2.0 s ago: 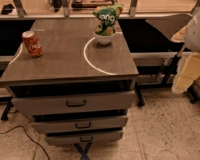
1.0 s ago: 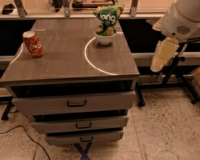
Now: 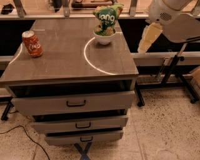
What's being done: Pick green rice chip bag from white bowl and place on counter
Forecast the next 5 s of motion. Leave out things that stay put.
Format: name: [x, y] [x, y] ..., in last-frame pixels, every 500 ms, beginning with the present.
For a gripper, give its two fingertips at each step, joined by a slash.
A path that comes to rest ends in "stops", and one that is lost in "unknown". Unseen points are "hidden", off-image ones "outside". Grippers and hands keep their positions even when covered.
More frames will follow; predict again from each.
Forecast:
green rice chip bag: [107, 20] [107, 20] [107, 20] [107, 20] [107, 20] [107, 20] [107, 20] [103, 20] [102, 19] [101, 13] [96, 8]
robot gripper: [141, 51]/[145, 12] [131, 45]/[140, 14] [121, 38]/[135, 16] [115, 26]/[126, 10] [110, 26]/[120, 9] [102, 25]/[112, 9] [95, 23]/[105, 9] [95, 21]/[100, 12] [96, 18]/[97, 15] [97, 9]/[98, 7] [93, 4]/[94, 2]

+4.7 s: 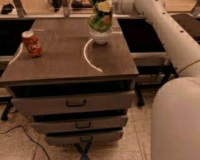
green rice chip bag: [101, 10] [94, 6] [87, 2] [72, 4] [67, 11] [67, 21] [69, 24] [73, 24] [77, 22] stops
robot gripper: [97, 6]/[98, 4] [90, 3]/[92, 2] [84, 0]/[85, 0] [72, 0]/[74, 0] [67, 7]/[69, 6] [65, 18]/[67, 15] [64, 23]/[68, 16] [61, 28]/[69, 13] [62, 28]/[72, 9] [63, 25]/[74, 7] [75, 18]/[87, 3]

